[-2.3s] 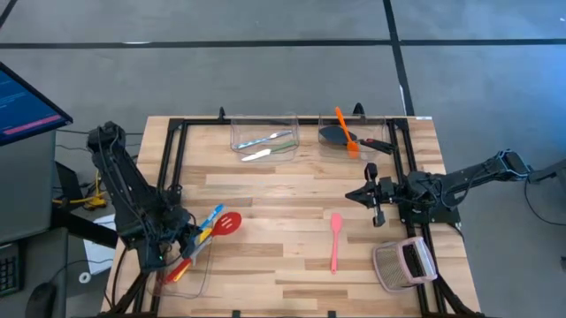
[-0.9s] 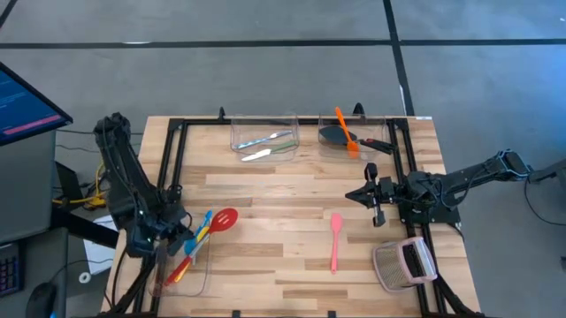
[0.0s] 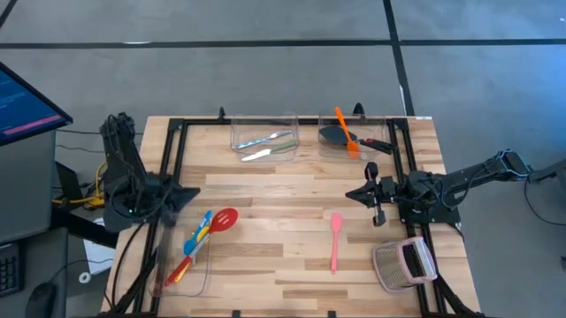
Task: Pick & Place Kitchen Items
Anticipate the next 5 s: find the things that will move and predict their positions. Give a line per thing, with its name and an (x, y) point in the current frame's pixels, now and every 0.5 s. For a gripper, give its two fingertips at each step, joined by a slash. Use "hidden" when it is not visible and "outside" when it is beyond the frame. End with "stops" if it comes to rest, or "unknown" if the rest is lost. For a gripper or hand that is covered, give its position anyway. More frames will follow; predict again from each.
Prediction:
robot's left gripper: (201, 190)/(201, 191) (215, 175)/(215, 175) (263, 194)/(263, 194) (268, 166)/(268, 166) (272, 167)/(272, 167) (272, 183)/(272, 183) (289, 200)/(289, 200) (302, 205)/(302, 205) (312, 207)/(312, 207) (324, 222)/(324, 223) (322, 227)/(322, 227)
robot's right gripper: (346, 194)/(346, 194) (347, 193)/(347, 193) (348, 191)/(348, 191) (348, 191)/(348, 191) (344, 179)/(344, 179) (344, 188)/(344, 188) (338, 206)/(338, 206) (337, 202)/(337, 202) (345, 211)/(345, 211) (345, 220)/(345, 220) (338, 225)/(338, 225)

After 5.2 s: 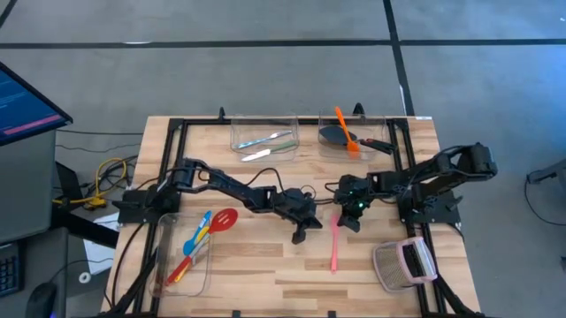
robot's left gripper: (322, 227)/(322, 227) (322, 227)/(322, 227) (322, 227)/(322, 227) (324, 213)/(324, 214) (324, 216)/(326, 219) (326, 223)/(326, 223) (325, 216)/(324, 220) (327, 219)/(327, 226) (328, 223)/(330, 227) (324, 223)/(325, 227) (307, 213)/(307, 214)
robot's right gripper: (338, 226)/(338, 226) (341, 220)/(341, 220) (341, 221)/(341, 221) (340, 220)/(340, 220) (340, 221)/(340, 221) (340, 221)/(340, 221) (340, 221)/(340, 221) (338, 221)/(338, 220) (337, 222)/(337, 222) (330, 221)/(330, 221) (340, 238)/(340, 238)

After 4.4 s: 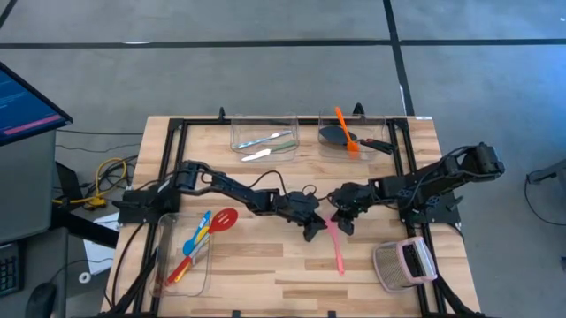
pink silicone spatula: (335, 243) (336, 242) (328, 243) (316, 242) (306, 242) (306, 241) (306, 241) (306, 240) (306, 239) (306, 235) (305, 225)
robot's left gripper: (326, 223)/(327, 227) (309, 217)/(309, 218) (297, 206)/(297, 207) (287, 221)/(287, 221) (294, 230)/(294, 230) (295, 227)/(295, 227) (297, 223)/(297, 223) (295, 218)/(295, 218) stops
robot's right gripper: (331, 220)/(331, 220) (340, 236)/(340, 236) (331, 245)/(331, 245) (316, 235)/(316, 235) (303, 230)/(303, 230) (310, 236)/(310, 236) (310, 255)/(310, 255) (309, 267)/(309, 267) (309, 281)/(309, 281) (305, 268)/(305, 268) (308, 252)/(308, 252)

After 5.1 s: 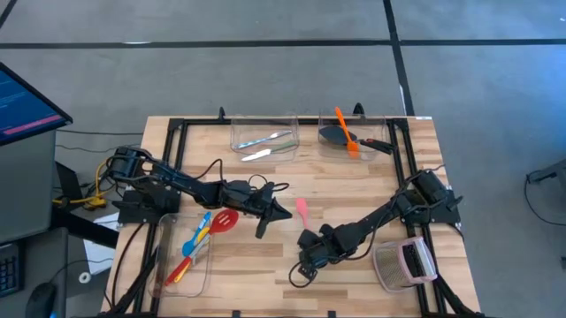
robot's left gripper: (292, 217)/(291, 218) (291, 217)/(291, 218) (291, 218)/(291, 218) (288, 217)/(288, 218) (288, 217)/(288, 218) (288, 214)/(288, 214) (290, 208)/(290, 208) (291, 204)/(291, 204) stops
robot's right gripper: (309, 251)/(309, 251) (309, 248)/(309, 248) (312, 250)/(312, 250) (311, 252)/(311, 252) (309, 253)/(309, 253) (310, 253)/(310, 253) (309, 253)/(309, 253) (303, 227)/(303, 227) (298, 216)/(298, 216) (299, 222)/(299, 222) (302, 220)/(302, 220)

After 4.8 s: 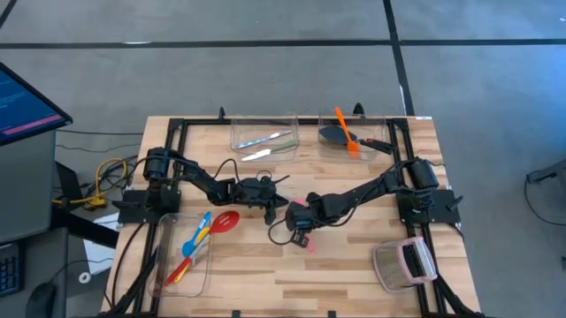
pink silicone spatula: (305, 222) (306, 222) (310, 219) (314, 215) (318, 211) stops
robot's left gripper: (289, 202)/(289, 203) (289, 202)/(289, 203) (289, 202)/(289, 203) (289, 202)/(289, 203) (291, 203)/(291, 203) (296, 199)/(296, 199) (295, 201)/(295, 202) (295, 201)/(295, 202) (302, 197)/(302, 197) (311, 204)/(311, 204) (308, 195)/(309, 195)
robot's right gripper: (300, 221)/(300, 221) (303, 218)/(303, 218) (306, 215)/(306, 215) (314, 211)/(314, 211) (313, 211)/(313, 211) (314, 203)/(314, 203) (316, 203)/(316, 203) (324, 195)/(324, 195) (324, 199)/(324, 199) (325, 195)/(325, 195) (325, 194)/(325, 194)

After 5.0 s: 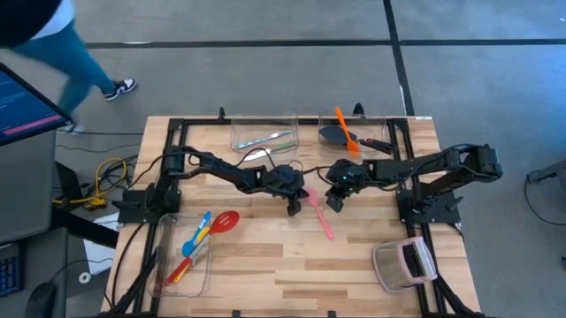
pink silicone spatula: (318, 211) (318, 211) (319, 212) (319, 212) (319, 212) (319, 212) (319, 212) (318, 212) (317, 212) (317, 213) (321, 199)
robot's right gripper: (325, 194)/(325, 194) (325, 194)/(325, 194) (324, 194)/(324, 194) (323, 194)/(323, 194) (323, 195)/(323, 195) (323, 195)/(323, 195) (323, 194)/(323, 194) (317, 201)/(321, 196) (312, 202)/(315, 199) (313, 199)/(314, 199) (315, 189)/(315, 189)

